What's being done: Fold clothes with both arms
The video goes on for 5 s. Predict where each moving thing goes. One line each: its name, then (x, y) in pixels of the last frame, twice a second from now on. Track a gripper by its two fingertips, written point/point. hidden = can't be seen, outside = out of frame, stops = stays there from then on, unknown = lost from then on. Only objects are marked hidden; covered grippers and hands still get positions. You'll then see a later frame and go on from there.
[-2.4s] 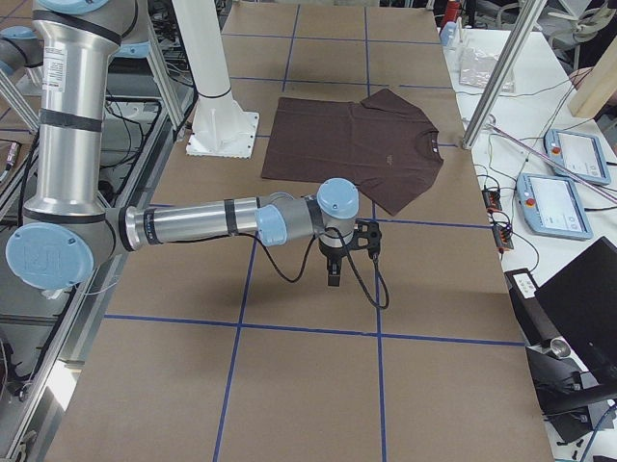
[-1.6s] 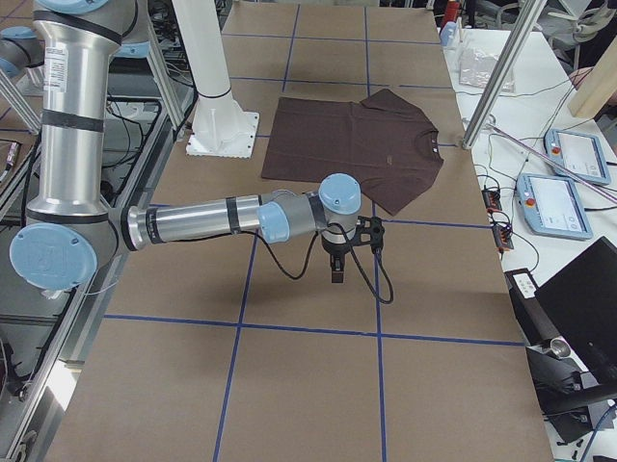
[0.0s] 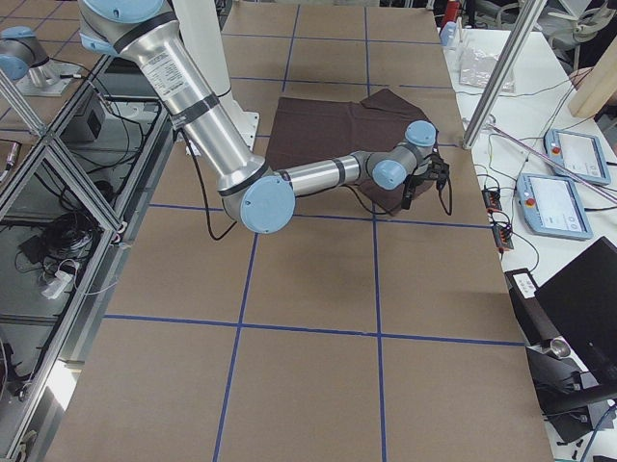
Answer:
robot's left gripper: outside outside outside outside outside outside outside (366, 13)/(362, 19) (383, 48)/(384, 57) (389, 69)/(393, 80) (386, 82)/(389, 91)
robot's right gripper: (410, 188)/(405, 208) (401, 200)/(396, 216) (396, 205)/(392, 219) (394, 206)/(391, 214) (393, 200)/(393, 200) (395, 166)/(395, 166) (399, 155)/(398, 158) (393, 145)/(388, 161) (378, 157)/(372, 179) (370, 162)/(363, 184) (369, 162)/(362, 184)

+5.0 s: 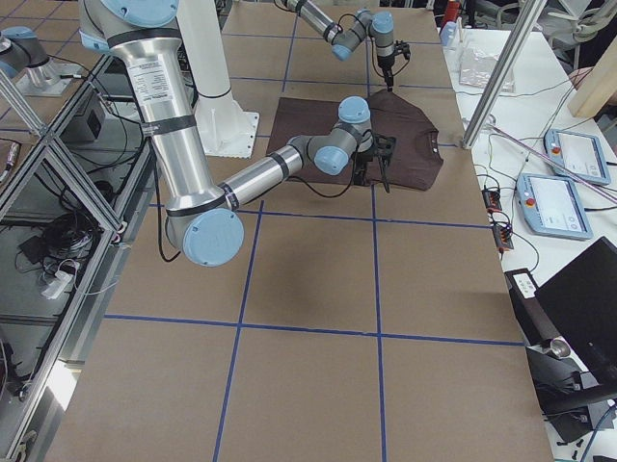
robot's left gripper: (386, 82)/(389, 91) (385, 85)/(387, 93) (384, 87)/(386, 93) (385, 89)/(386, 92) (388, 91)/(388, 91) (389, 94)/(389, 94) (392, 102)/(392, 103) (393, 102)/(394, 105) (370, 93)/(373, 98) (359, 86)/(361, 90) (359, 86)/(360, 90)
robot's right gripper: (369, 162)/(362, 184) (369, 163)/(362, 185) (369, 163)/(362, 184) (368, 162)/(362, 184) (368, 162)/(361, 184) (367, 161)/(360, 183) (365, 165)/(357, 187) (364, 164)/(357, 186) (351, 155)/(344, 176) (303, 148)/(292, 164) (276, 154)/(265, 167)

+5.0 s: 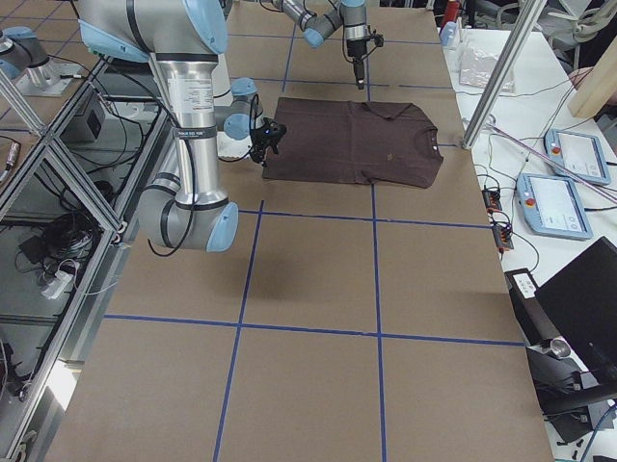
robot's left gripper: (359, 86)/(360, 90) (359, 86)/(361, 90) (359, 86)/(361, 89) (359, 86)/(361, 90) (351, 88)/(353, 92) (314, 90)/(317, 94) (294, 95)/(299, 102) (288, 95)/(292, 102) (283, 96)/(286, 102) (278, 97)/(281, 103) (276, 98)/(276, 98)
robot's right gripper: (276, 154)/(265, 166) (270, 162)/(260, 173) (269, 170)/(259, 179) (266, 176)/(264, 178) (265, 172)/(265, 172) (268, 162)/(267, 163) stops

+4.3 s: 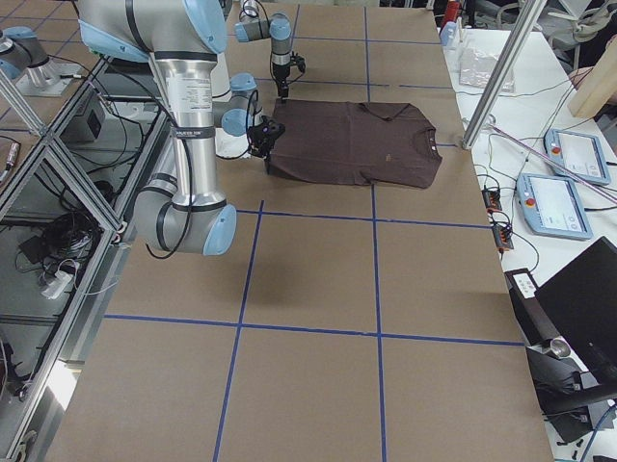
dark brown T-shirt: (351, 143) (346, 141) (342, 138) (348, 138) (359, 139) (374, 138) (379, 138) stops
robot's left gripper: (280, 96)/(283, 103) (278, 99)/(280, 103) (271, 90)/(271, 90) (275, 86)/(275, 86) (329, 85)/(329, 86) (373, 79)/(373, 79) (390, 85)/(390, 85) (395, 89)/(396, 89) (384, 81)/(386, 83) (373, 80)/(375, 82) (376, 76)/(378, 79)
robot's right gripper: (268, 161)/(268, 161) (268, 161)/(268, 162) (263, 156)/(263, 156) (270, 144)/(270, 144) (323, 144)/(322, 144) (374, 160)/(374, 160) (398, 164)/(398, 164) (402, 167)/(402, 168) (387, 152)/(380, 166) (358, 155)/(347, 169) (346, 164)/(335, 177)

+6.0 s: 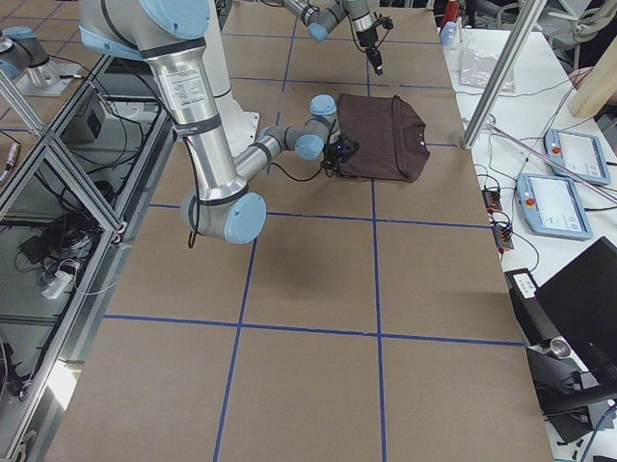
dark brown T-shirt: (380, 138) (334, 152) (299, 162) (291, 163) (284, 164) (281, 165) (282, 165) (282, 165) (299, 159) (325, 151) (344, 145)
robot's left gripper: (377, 73)/(380, 75) (377, 72)/(380, 74) (375, 70)/(377, 72) (345, 81)/(349, 83) (302, 104)/(306, 108) (294, 110)/(298, 114) (296, 112)/(299, 116) (299, 113)/(301, 116) (308, 106)/(308, 106) (350, 97)/(350, 97) (392, 104)/(393, 104)
robot's right gripper: (337, 170)/(336, 171) (299, 154)/(299, 154) (226, 148)/(225, 149) (248, 139)/(237, 150) (306, 139)/(289, 155) (312, 146)/(295, 163) (312, 149)/(295, 165) (312, 151)/(295, 167) (312, 150)/(295, 166) (314, 147)/(297, 163) (320, 139)/(304, 156)

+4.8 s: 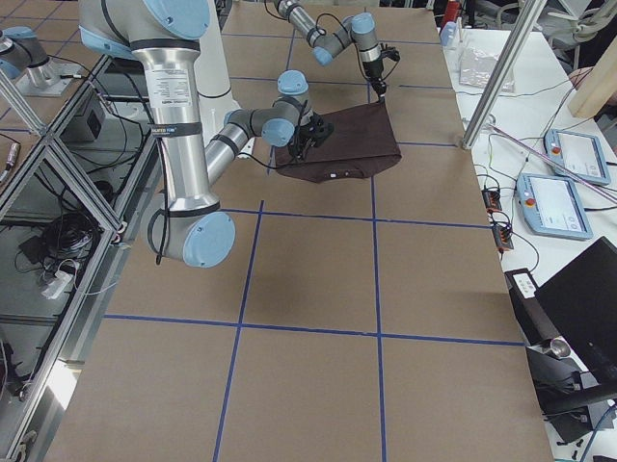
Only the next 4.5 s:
robot's left gripper: (381, 101)/(381, 102) (404, 105)/(404, 105) (401, 99)/(403, 101) (384, 87)/(386, 88) stops
robot's right gripper: (318, 142)/(301, 158) (324, 136)/(309, 153) (329, 134)/(314, 150) (315, 129)/(308, 146) (306, 132)/(301, 149) (303, 136)/(301, 151) (297, 145)/(297, 158) (297, 153)/(299, 166) (295, 164)/(299, 178) (305, 147)/(303, 161)

